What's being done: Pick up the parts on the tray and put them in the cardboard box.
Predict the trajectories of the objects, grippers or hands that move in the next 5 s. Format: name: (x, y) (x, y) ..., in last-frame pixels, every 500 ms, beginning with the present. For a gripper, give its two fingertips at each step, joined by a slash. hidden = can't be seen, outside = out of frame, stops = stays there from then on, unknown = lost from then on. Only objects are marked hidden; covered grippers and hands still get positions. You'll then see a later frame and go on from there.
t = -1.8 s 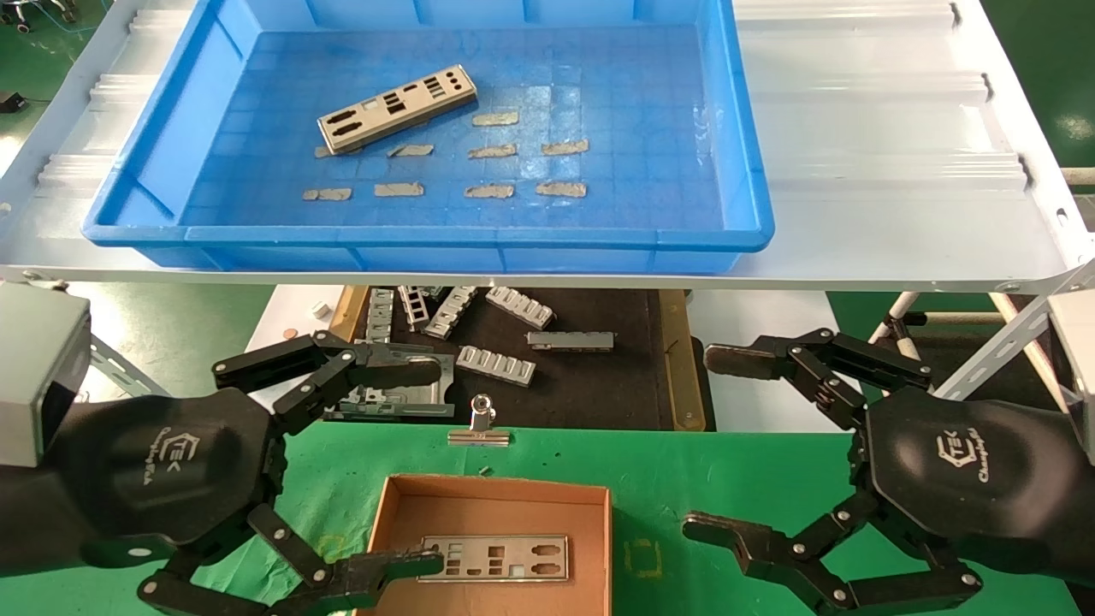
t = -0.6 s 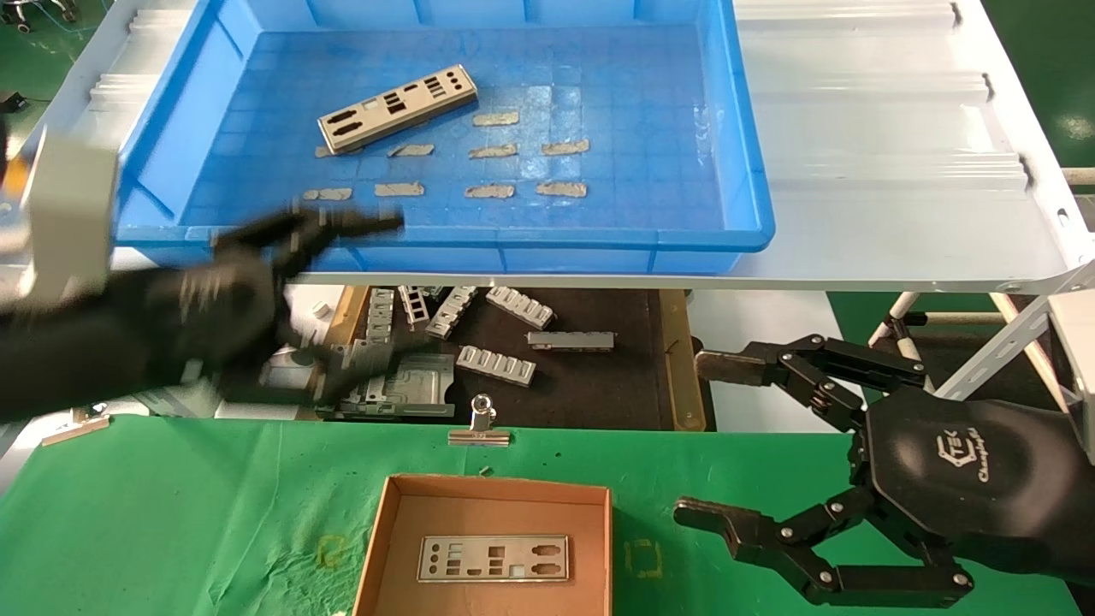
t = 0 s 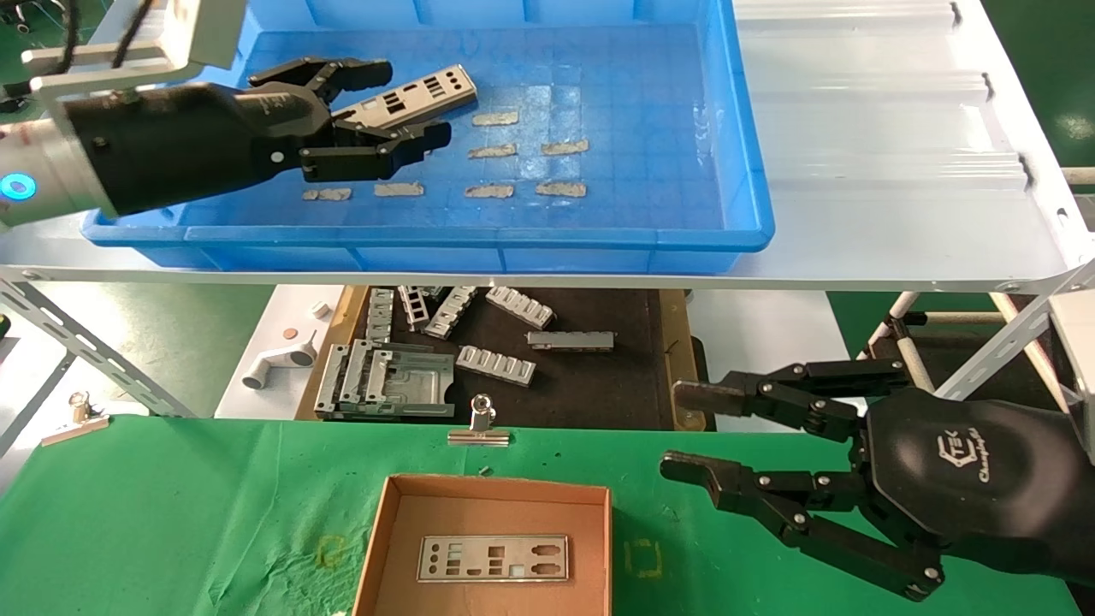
metal I/O shield plate: (397, 108) (397, 108) (397, 108) (397, 108) (390, 99) (387, 98) (413, 76) (429, 112) (434, 302) (448, 487) (464, 512)
left gripper: (390, 72)/(448, 133) (371, 71)/(432, 127) (349, 67)/(416, 115) (354, 68)/(416, 110) (370, 74)/(409, 99) (376, 75)/(409, 96) (399, 53)/(426, 86) (417, 82)/(435, 133) (434, 262)/(441, 334) (456, 447)/(461, 524) (474, 478)/(480, 542)
right gripper: (676, 395)/(662, 465) (670, 411)/(664, 446) (667, 421)/(666, 435) stops

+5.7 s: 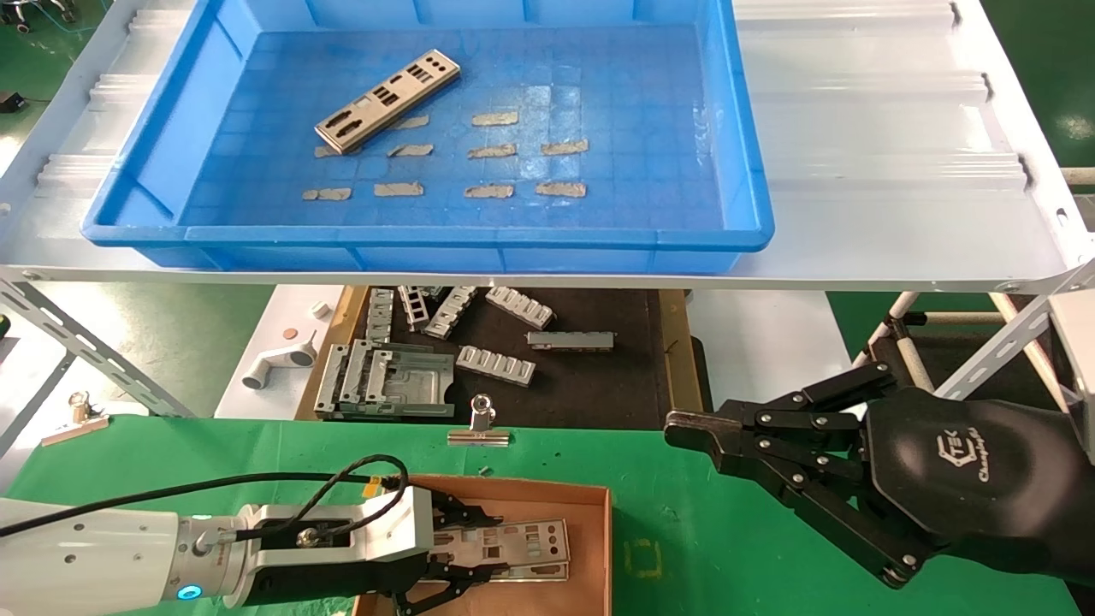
left gripper: (500, 522)/(506, 568) (499, 529)/(505, 575) (501, 535)/(507, 583) (493, 524)/(504, 589) (484, 494)/(498, 591) (478, 461)/(496, 582) (476, 427)/(497, 559) (467, 397)/(482, 548) (454, 385)/(462, 555) (441, 374)/(442, 563) (438, 371)/(440, 563)
right gripper: (667, 421)/(666, 435) (667, 421)/(666, 435) (667, 421)/(666, 435) (667, 420)/(665, 436) (668, 416)/(664, 440) (674, 403)/(664, 458) (688, 377)/(668, 493) (703, 361)/(683, 522) stops

